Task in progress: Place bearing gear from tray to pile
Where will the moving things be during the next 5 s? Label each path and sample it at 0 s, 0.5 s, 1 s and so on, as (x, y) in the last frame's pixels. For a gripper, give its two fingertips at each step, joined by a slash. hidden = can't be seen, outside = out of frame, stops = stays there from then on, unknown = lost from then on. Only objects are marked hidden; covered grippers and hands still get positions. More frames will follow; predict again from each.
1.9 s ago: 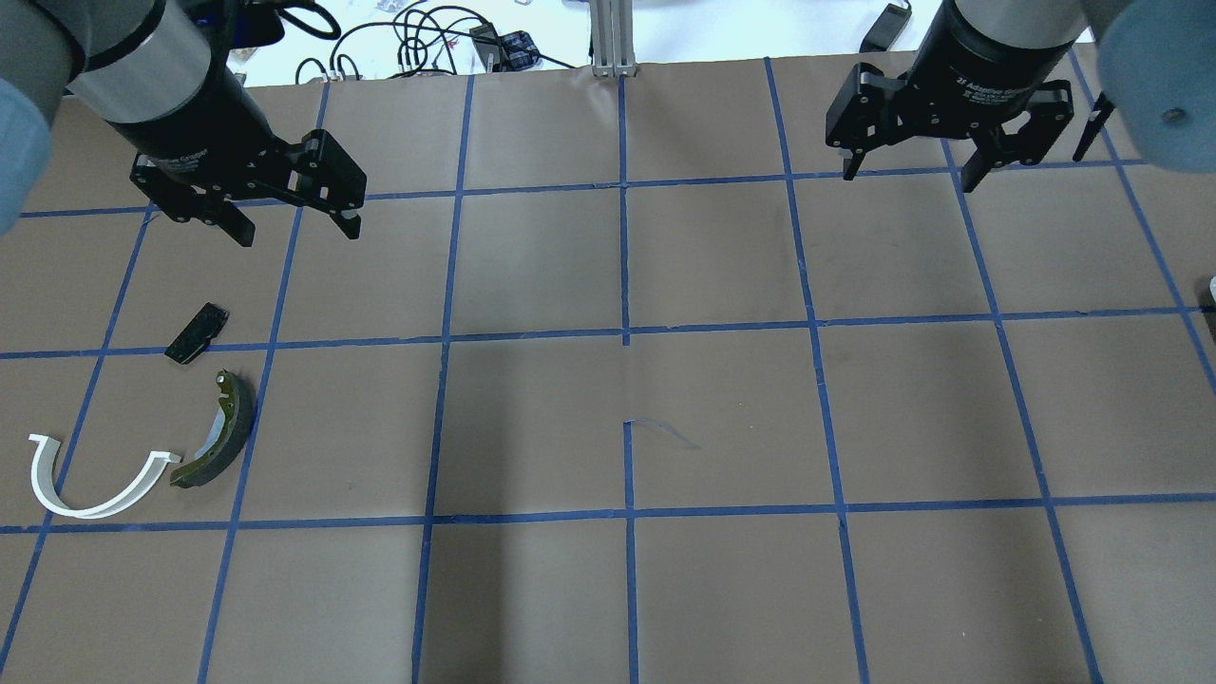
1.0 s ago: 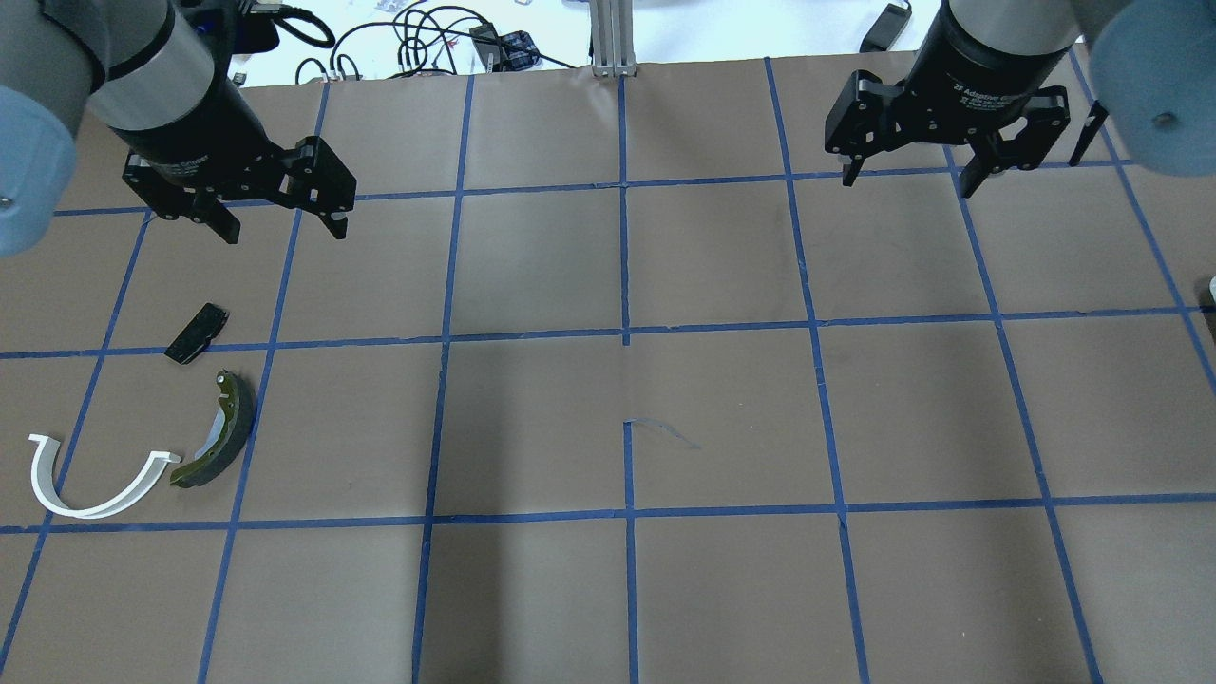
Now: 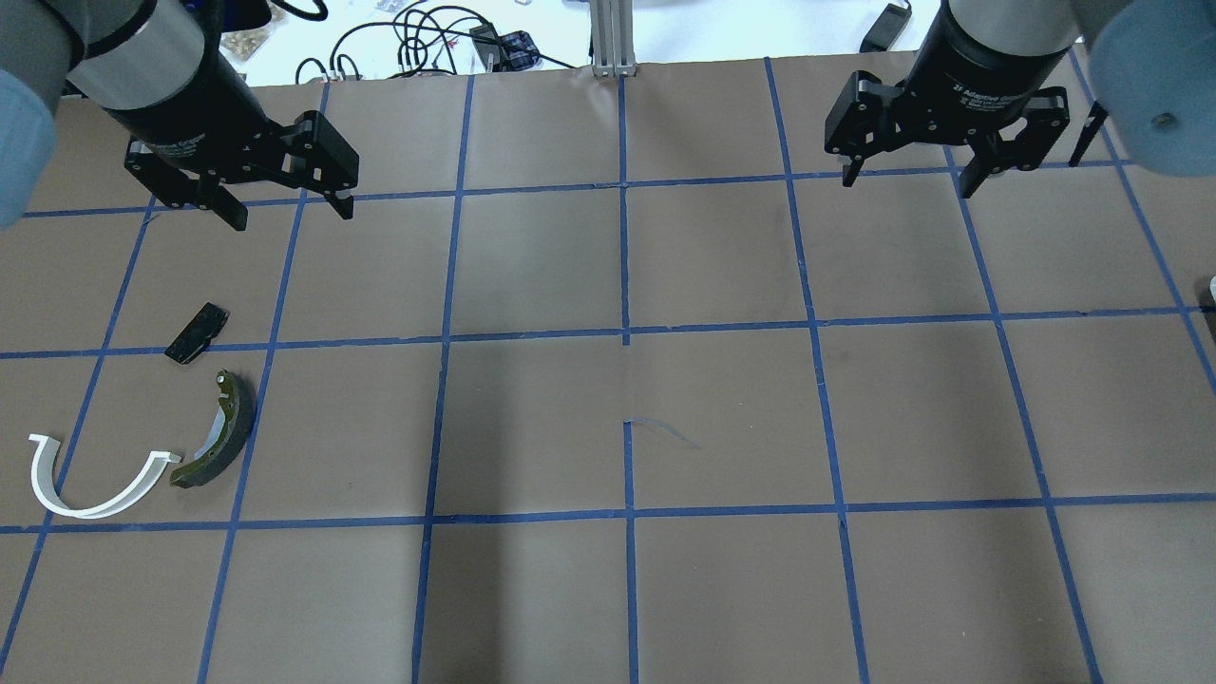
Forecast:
robot's right gripper: (852, 180)/(960, 189) (874, 183)/(982, 188) (1114, 190)/outside outside outside outside outside outside outside outside outside

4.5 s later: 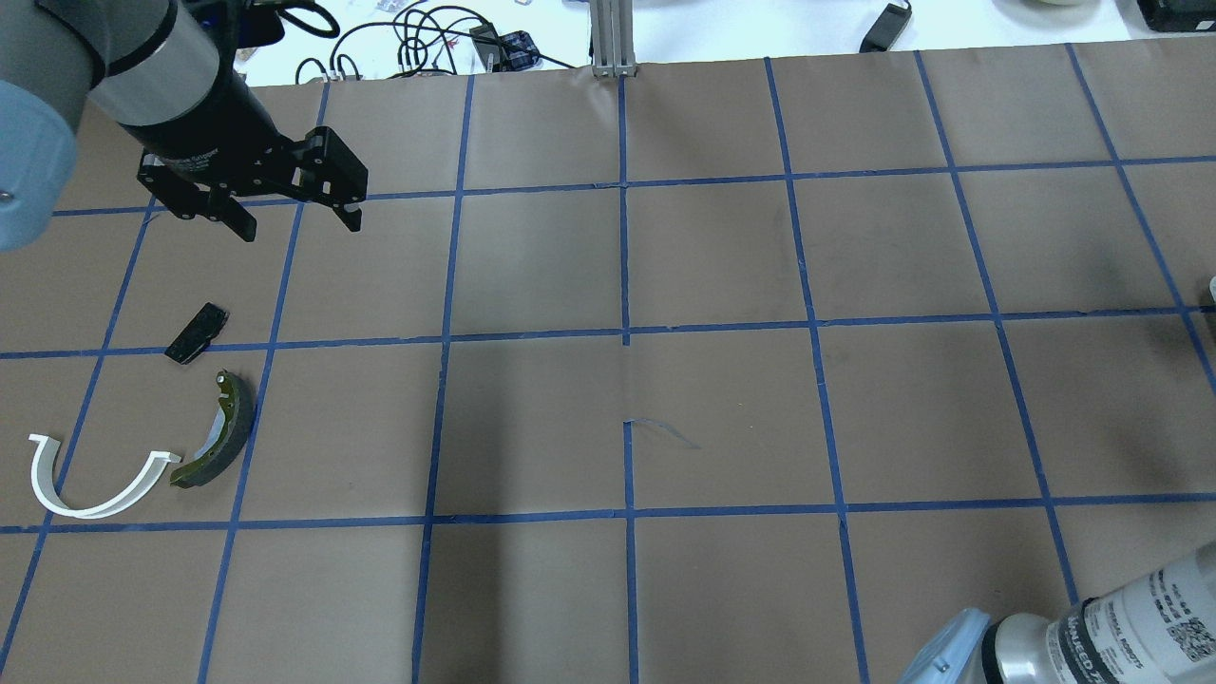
small black bearing gear: hidden hidden (1013, 254) (825, 272) (662, 297) (607, 337) (595, 344) stops
robot's left gripper: (254, 235)/(351, 224) (253, 234)/(351, 223) (254, 234)/(351, 224) (253, 235)/(351, 224) (253, 235)/(351, 224) (254, 236)/(351, 225) (256, 239)/(353, 228) (353, 237)/(448, 227) (497, 266)/(575, 259) (548, 321)/(617, 317) (563, 338)/(626, 335)
robot's right gripper: outside outside (1013, 254)/(1023, 250) (774, 281)/(785, 279) (636, 307)/(647, 307) (600, 324)/(637, 326) (628, 288)/(698, 289) (858, 235)/(930, 223) (1133, 257)/(1191, 226) outside outside

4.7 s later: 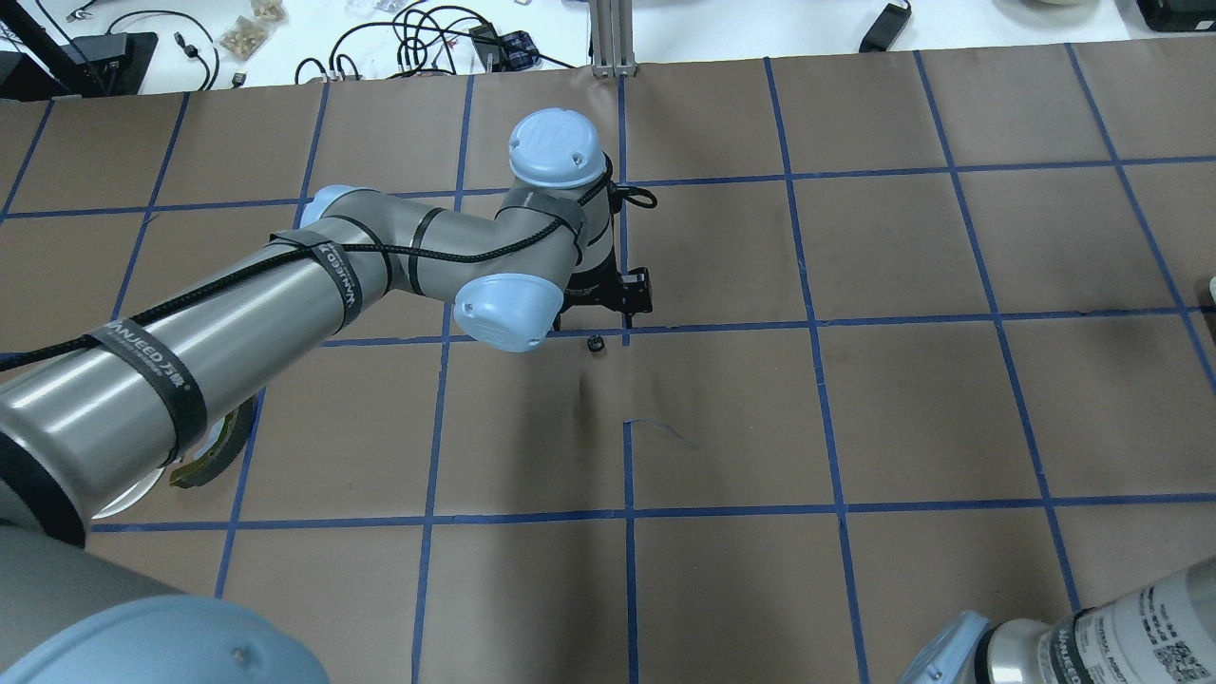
small black bearing gear: (595, 344) (595, 344) (595, 344) (586, 338) (487, 306) (334, 298) (193, 313) (142, 331) (140, 342) stops
small black bearing gear: hidden hidden hidden hidden hidden hidden hidden hidden (1019, 209) (807, 234) (668, 286)
robot's left gripper: (556, 327)/(623, 324) (566, 342)/(628, 340) (578, 355)/(612, 354) (581, 345)/(598, 346) (508, 311)/(524, 311) (315, 302)/(333, 304) (163, 316)/(179, 320) (119, 339)/(134, 343) (113, 351)/(134, 357) (91, 330)/(149, 346) (162, 300)/(221, 315)
robot's right gripper: outside outside outside outside outside outside outside outside (1023, 209)/(1041, 202) (779, 242)/(800, 239) (618, 305)/(637, 304)

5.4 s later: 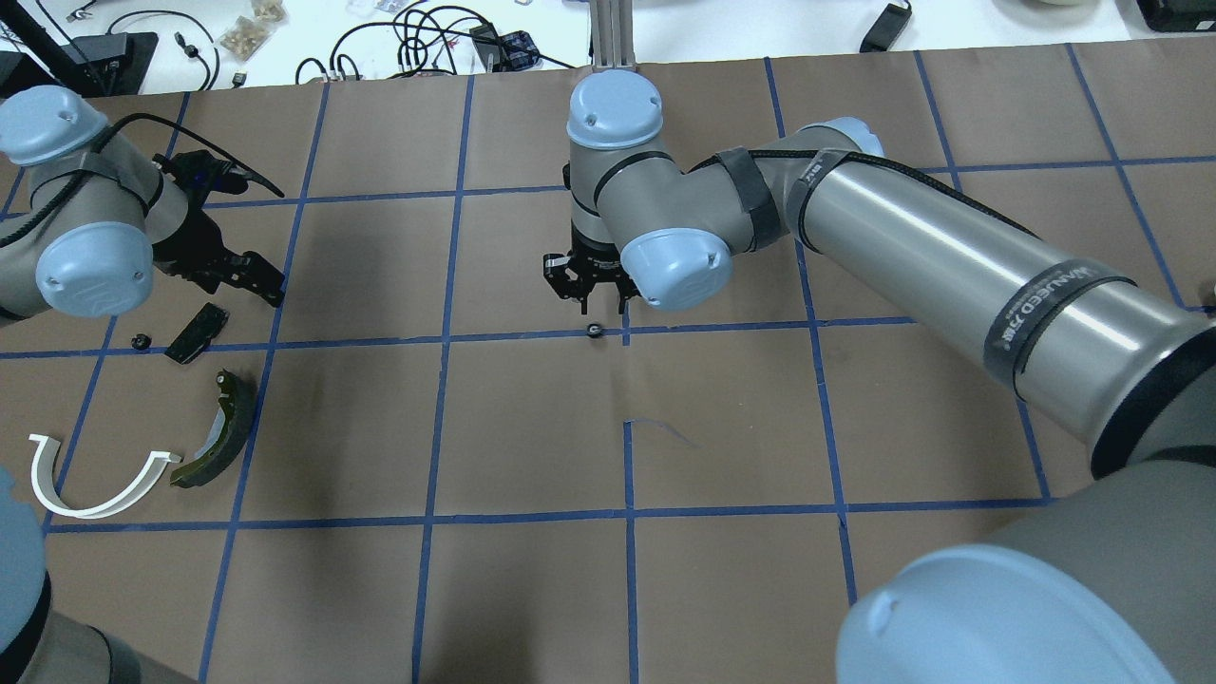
small black bearing gear: (595, 331) (567, 327) (564, 327) (564, 327) (564, 327) (564, 326) (554, 318) (416, 309) (243, 347) (147, 381) (136, 390)
robot's left gripper: (210, 296)/(271, 307) (304, 289)/(368, 295) (432, 305)/(498, 299) (509, 325)/(574, 312) (526, 340)/(586, 328) (547, 335)/(573, 330) (542, 325)/(559, 322) (407, 309)/(425, 309) (229, 350)/(247, 351) (105, 403)/(121, 405) (114, 409)/(130, 412)
robot's right gripper: (595, 314)/(628, 312) (714, 225)/(791, 223) (888, 192)/(980, 182) (874, 179)/(977, 172) (859, 181)/(974, 177) (854, 201)/(966, 191) (851, 211)/(962, 201) (850, 207)/(957, 195) (848, 222)/(952, 210) stops

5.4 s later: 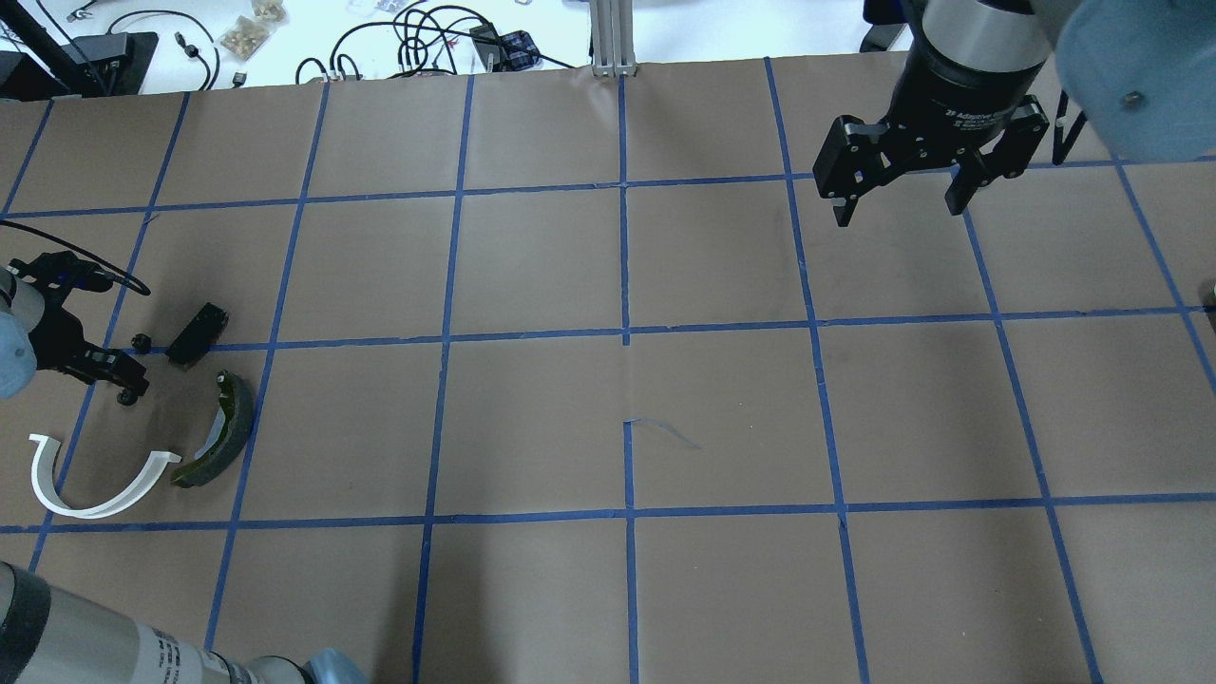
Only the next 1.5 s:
robot's left gripper: (88, 391)/(131, 400) (78, 346)/(144, 360) (176, 263)/(260, 268) (237, 193)/(337, 190)
robot's right gripper: (847, 220)/(951, 208) (851, 212)/(954, 199) (848, 199)/(950, 186) (840, 184)/(942, 173)

